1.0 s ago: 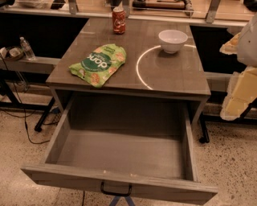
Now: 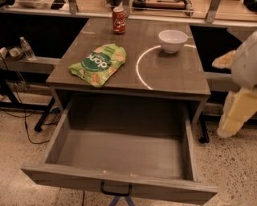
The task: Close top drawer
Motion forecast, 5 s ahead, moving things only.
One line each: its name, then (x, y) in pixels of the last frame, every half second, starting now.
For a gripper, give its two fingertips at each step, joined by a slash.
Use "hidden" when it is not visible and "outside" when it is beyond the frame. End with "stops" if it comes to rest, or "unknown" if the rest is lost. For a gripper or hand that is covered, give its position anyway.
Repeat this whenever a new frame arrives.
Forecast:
gray wooden drawer with black handle: (122, 148) (122, 148) (122, 148) (122, 148) (122, 148) (123, 141) (124, 131) stops
robot gripper with yellow fingers: (212, 64)/(221, 135) (188, 107)/(206, 174) (176, 127)/(194, 192) (168, 140)/(183, 198) (161, 152)/(170, 191) (157, 153)/(163, 176) (152, 145)/(153, 150) (160, 150)/(162, 156) (169, 156)/(171, 162) (170, 163)/(172, 169) (167, 162)/(169, 167)

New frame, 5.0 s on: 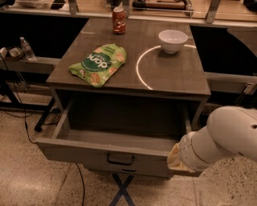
gray wooden drawer with black handle: (124, 132) (125, 129) (125, 125) (126, 121) (126, 117) (127, 115) stops
robot gripper with yellow fingers: (167, 162)/(169, 167) (165, 155)/(167, 160) (162, 148)/(164, 153) (158, 139)/(160, 143) (152, 128)/(154, 132) (150, 122)/(151, 126) (156, 122)/(157, 126) (162, 122)/(163, 126) (177, 126)/(178, 131) (184, 109)/(185, 115) (191, 92)/(192, 98)

